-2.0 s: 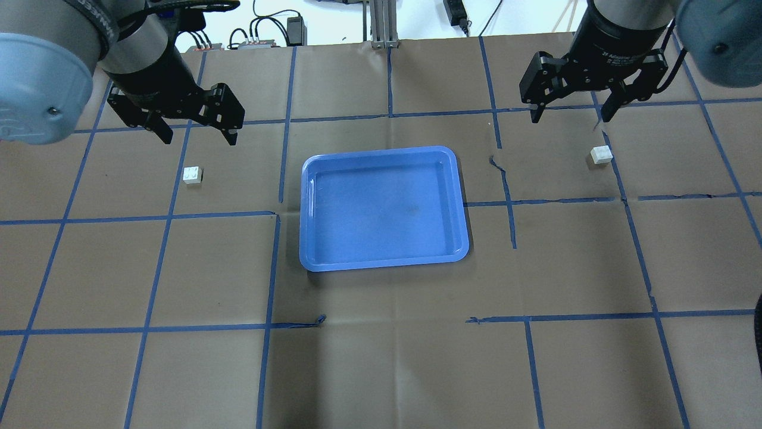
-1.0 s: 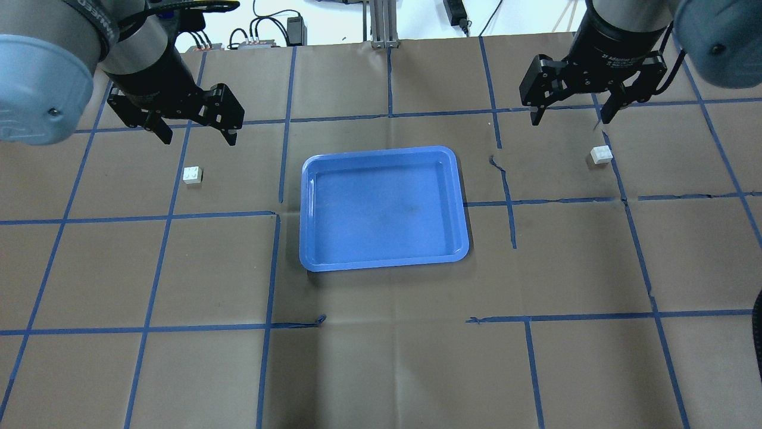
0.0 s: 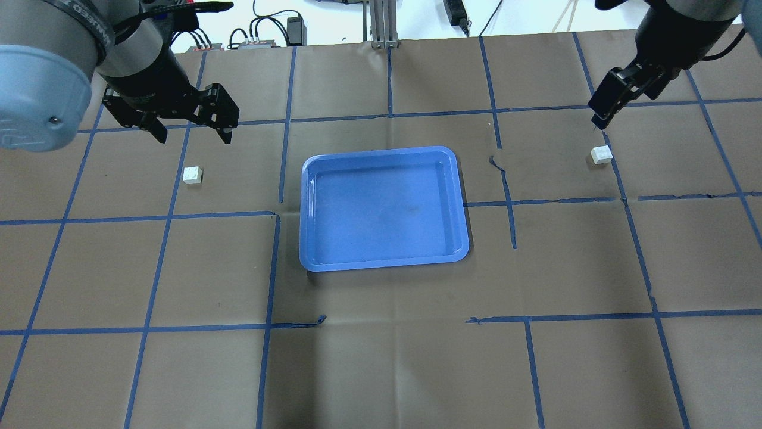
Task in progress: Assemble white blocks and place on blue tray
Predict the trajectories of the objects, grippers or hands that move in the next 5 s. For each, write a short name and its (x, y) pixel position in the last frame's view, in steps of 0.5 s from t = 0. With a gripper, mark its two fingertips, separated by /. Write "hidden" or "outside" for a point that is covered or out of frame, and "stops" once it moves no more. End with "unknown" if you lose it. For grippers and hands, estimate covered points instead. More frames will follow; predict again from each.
small white block: (192, 175) (192, 175) (192, 175) (192, 175) (192, 175) (192, 175) (192, 175) (211, 166) (235, 155) hidden hidden
robot's left gripper: (167, 138)/(226, 138) (168, 135)/(222, 131) (178, 139)/(226, 134) (152, 162)/(198, 160) (147, 166)/(188, 161) (168, 170)/(204, 166) (181, 179)/(204, 177) (189, 173)/(204, 172) (253, 160)/(267, 162) (329, 175)/(345, 179) (358, 189)/(373, 196)
robot's right gripper: (599, 124)/(645, 97) (649, 128)/(666, 84) (675, 123)/(659, 79) (669, 125)/(645, 85) (645, 143)/(630, 105) (623, 155)/(613, 119) (614, 167)/(604, 132) (615, 168)/(604, 133) (615, 171)/(603, 136) (609, 167)/(602, 143) (606, 162)/(601, 145)

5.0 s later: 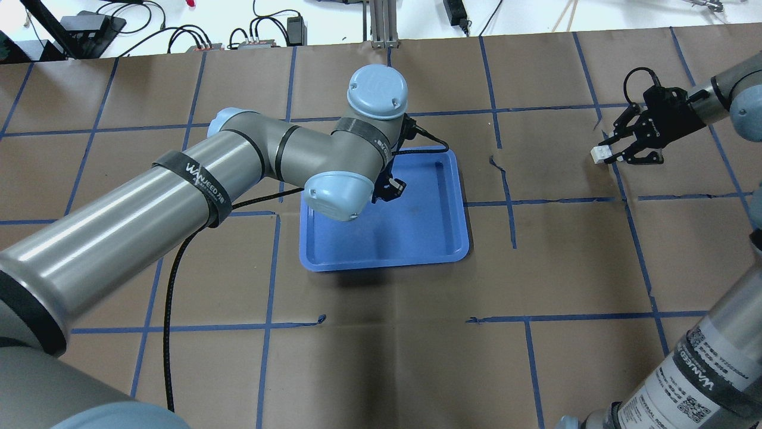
small white block: (601, 155) (604, 143) (605, 129) (585, 148) (572, 181) (564, 191) (548, 188) (501, 179) (443, 180) (407, 190) (403, 196)
robot's left gripper: (359, 190)/(373, 197) (366, 194)/(373, 208) (368, 200)/(367, 215) (367, 209)/(366, 224) (371, 212)/(369, 232) (369, 197)/(368, 228) (344, 161)/(347, 197) (272, 121)/(297, 162) (217, 101)/(264, 131) (193, 117)/(250, 132) (187, 130)/(250, 132)
robot's right gripper: (606, 161)/(601, 145) (610, 150)/(606, 136) (608, 138)/(604, 123) (589, 158)/(584, 142) (575, 190)/(572, 173) (567, 199)/(565, 182) (555, 197)/(552, 180) (506, 188)/(504, 171) (441, 189)/(441, 172) (407, 198)/(408, 183) (404, 204)/(405, 189)

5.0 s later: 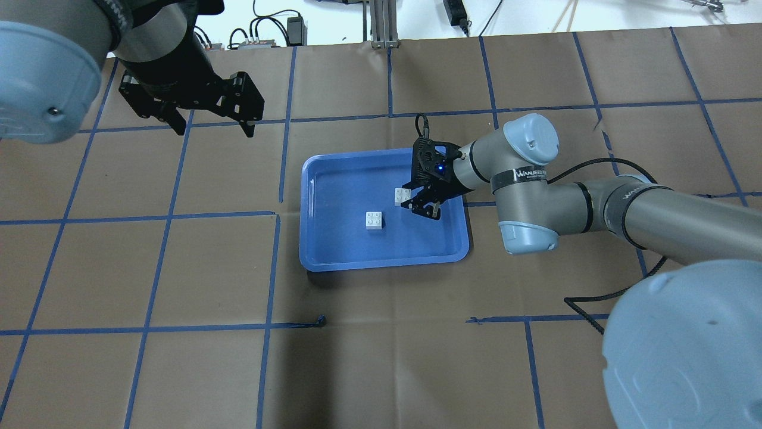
small white block: (402, 197) (397, 210) (393, 213) (389, 217) stops
robot's left gripper: (187, 131)/(249, 132) (182, 134)/(245, 134) (175, 132)/(238, 129) stops
robot's right gripper: (404, 205)/(405, 189) (398, 217)/(399, 202) (391, 223)/(391, 208) (389, 224)/(390, 209) (390, 229)/(390, 213) (389, 228)/(390, 213) (389, 229)/(390, 214) (389, 230)/(390, 215) (389, 231)/(390, 214) (388, 231)/(389, 213) (391, 236)/(393, 200)

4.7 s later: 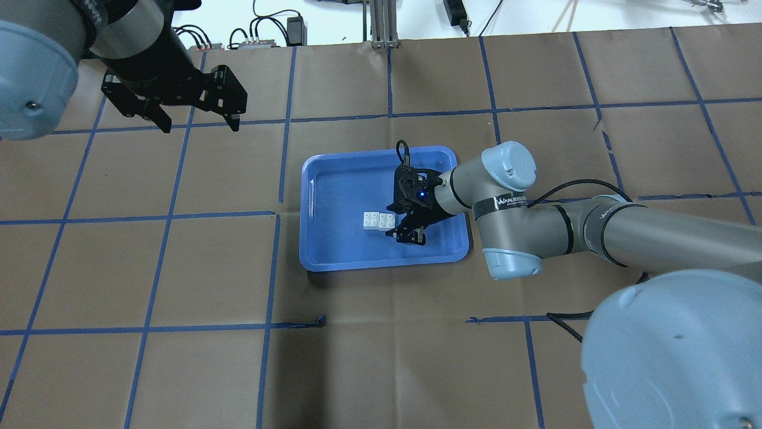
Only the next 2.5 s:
robot's right gripper: (389, 232)/(390, 211) (394, 231)/(396, 192) (412, 211)/(417, 171) (438, 192)/(456, 157) (463, 175)/(500, 150) (496, 155)/(546, 140)

